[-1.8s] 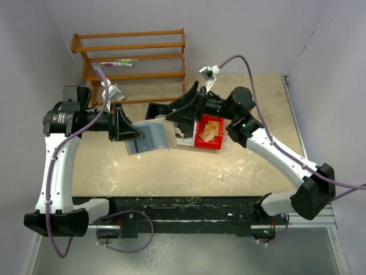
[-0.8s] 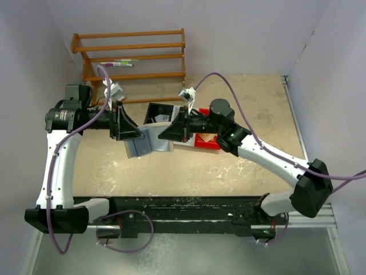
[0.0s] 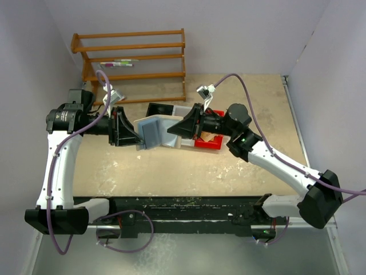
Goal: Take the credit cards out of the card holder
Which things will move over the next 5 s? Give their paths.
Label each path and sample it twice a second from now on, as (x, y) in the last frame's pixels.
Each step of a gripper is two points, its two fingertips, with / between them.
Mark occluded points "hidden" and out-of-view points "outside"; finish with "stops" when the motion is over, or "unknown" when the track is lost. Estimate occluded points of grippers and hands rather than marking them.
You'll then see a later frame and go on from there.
beige card holder with blue sleeves: (158, 132) (159, 135) (156, 129) (153, 124) (153, 124) (155, 124) (157, 125) stops
robot's left gripper: (145, 138)/(145, 141) (145, 138)/(145, 139) (144, 135)/(145, 135) (140, 128)/(141, 129) (141, 128)/(142, 128) (142, 128)/(143, 128) (144, 129)/(144, 129) (144, 129)/(144, 129) (145, 130)/(145, 130) stops
robot's right gripper: (168, 129)/(168, 129) (169, 133)/(169, 133) (167, 134)/(168, 126) (153, 130)/(170, 121) (144, 134)/(163, 123) (154, 127)/(174, 119) (179, 119)/(196, 112) (167, 118)/(174, 108) (155, 131)/(160, 125) (159, 129)/(161, 125) (156, 128)/(157, 127)

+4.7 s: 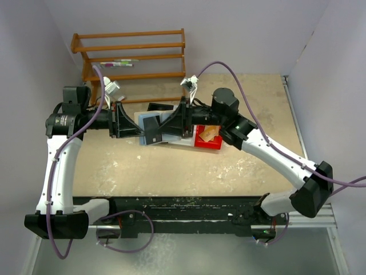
beige card holder with blue sleeves: (157, 127) (155, 128) (153, 128) (151, 129) (150, 129) (150, 130) (150, 130) (153, 130) (155, 129) (153, 127) (149, 124)
black credit card: (152, 130) (150, 131) (148, 132) (146, 133) (146, 133) (145, 134) (145, 134) (149, 133) (151, 132) (164, 127) (187, 118)
robot's right gripper: (157, 130)/(159, 126) (156, 127)/(156, 126) (152, 128)/(152, 128) (152, 131)/(152, 130) (151, 131)/(150, 130) (149, 129)/(149, 129) (149, 127)/(149, 127) (154, 126)/(154, 126) (158, 125)/(158, 125) (167, 120)/(167, 120) (194, 111)/(194, 111)

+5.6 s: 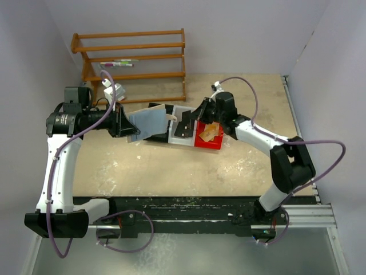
beige card holder with blue sleeves: (148, 123) (149, 124) (150, 124) (152, 124) (152, 126) (153, 125) (153, 125) (153, 125) (152, 125) (152, 126) (155, 128)
black credit card: (188, 121) (186, 127) (185, 128) (184, 128) (184, 128) (184, 128) hidden hidden hidden hidden hidden
robot's right gripper: (189, 115)/(189, 115) (185, 120)/(185, 120) (186, 117)/(190, 118) (177, 106)/(189, 105) (165, 120)/(169, 111) (173, 122)/(176, 111) (147, 132)/(159, 118) (146, 129)/(160, 118) (150, 127)/(158, 121) (153, 126)/(155, 124) (158, 130)/(167, 123)

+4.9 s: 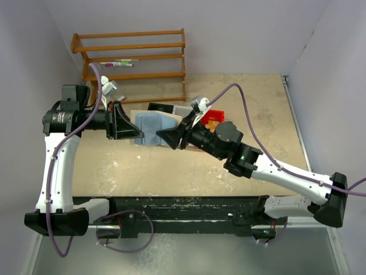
beige card holder with blue sleeves: (156, 128) (154, 124) (154, 124) (155, 125) (156, 126) (156, 127) (156, 128) (158, 128) (157, 126) (153, 122) (139, 114)
silver credit card: hidden (148, 125) (148, 125) (150, 126) (151, 128) (151, 129) (151, 130) (158, 130) (161, 129) (167, 125) (175, 114)
robot's left gripper: (144, 133)/(144, 134) (142, 128)/(142, 128) (141, 127)/(142, 128) (144, 130)/(144, 130) (145, 130)/(145, 131) (144, 131)/(144, 132) (144, 132)/(144, 133) (145, 133)/(145, 133) (145, 130)/(145, 130) (143, 127)/(143, 127) (132, 119)/(132, 119)
robot's right gripper: (157, 130)/(163, 124) (164, 125)/(180, 117) (177, 114)/(187, 108) (157, 130)/(161, 126) (159, 131)/(159, 128) (158, 130)/(158, 130) (159, 131)/(159, 131) (168, 132)/(168, 132) (164, 130)/(164, 129) (167, 127)/(167, 127) (176, 111)/(176, 111)

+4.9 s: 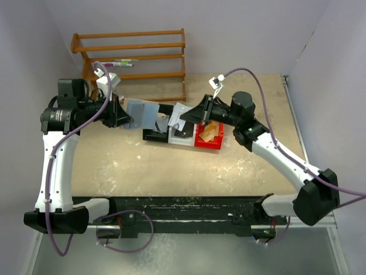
beige card holder with blue sleeves: (140, 115) (137, 113) (145, 119) (151, 122) (154, 125) (155, 126) (155, 125) (155, 124) (155, 125) (159, 128) (161, 129)
silver credit card: (179, 116) (164, 110) hidden hidden hidden hidden hidden hidden hidden hidden hidden
robot's left gripper: (133, 119)/(133, 119) (129, 118)/(129, 119) (134, 124)/(134, 124) (138, 127)/(139, 128) (140, 129)/(140, 129) (142, 131)/(142, 131) stops
robot's right gripper: (180, 116)/(180, 116) (165, 108)/(165, 108) (156, 116)/(156, 116) (156, 118)/(158, 118) (167, 91)/(178, 90) (162, 102)/(175, 92) (147, 120)/(162, 105) (150, 120)/(161, 108) (157, 113)/(159, 112) (161, 118)/(161, 118) (162, 120)/(162, 120)

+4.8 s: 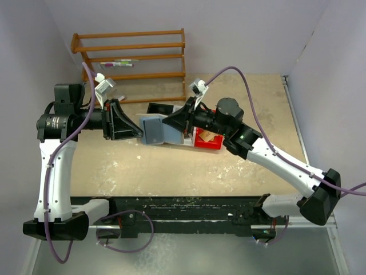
beige card holder with blue sleeves: (161, 129) (161, 129) (161, 129) (160, 128) (160, 130) (159, 132) (158, 134) (157, 134) (154, 133) (152, 130) (142, 123)
dark gray credit card: hidden hidden hidden hidden hidden hidden (151, 137) (150, 137) (148, 136) (146, 133) (136, 126)
robot's left gripper: (143, 132)/(143, 133) (141, 129)/(142, 132) (140, 132)/(143, 138) (140, 133)/(142, 137) (137, 128)/(142, 136) (141, 131)/(143, 140) (144, 134)/(144, 139) (144, 132)/(144, 138) (145, 134)/(144, 138) (145, 133)/(145, 134) (133, 126)/(134, 126)
robot's right gripper: (163, 119)/(163, 119) (163, 119)/(163, 119) (163, 119)/(163, 119) (164, 118)/(164, 118) (164, 120)/(164, 120) (164, 121)/(164, 121) (163, 123)/(163, 123) (162, 124)/(162, 124) (159, 122)/(159, 122) (158, 124)/(160, 117) (146, 123)/(163, 110)

